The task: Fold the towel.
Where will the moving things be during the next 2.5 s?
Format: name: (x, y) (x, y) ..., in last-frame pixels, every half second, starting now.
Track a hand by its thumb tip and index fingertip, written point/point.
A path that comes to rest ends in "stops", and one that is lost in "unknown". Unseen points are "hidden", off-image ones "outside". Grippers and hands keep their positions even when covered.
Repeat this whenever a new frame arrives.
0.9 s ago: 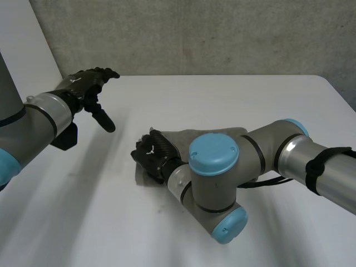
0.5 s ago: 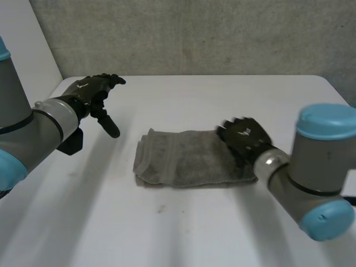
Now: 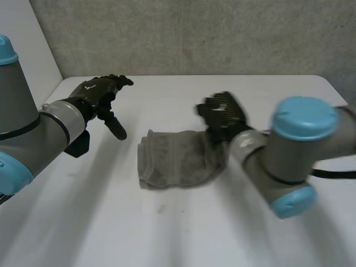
gray towel: (183, 157) (196, 157) (196, 157) (195, 156) (184, 159) (174, 161)
left robot hand: (123, 137)/(132, 83) (116, 133)/(123, 81) (119, 136)/(126, 83) (123, 140)/(129, 87) (137, 150)/(140, 102) (152, 161)/(150, 117)
right robot hand: (211, 137)/(199, 112) (179, 162)/(159, 130) (256, 172)/(244, 152) (250, 168)/(242, 148) (224, 167)/(214, 135) (199, 166)/(186, 123)

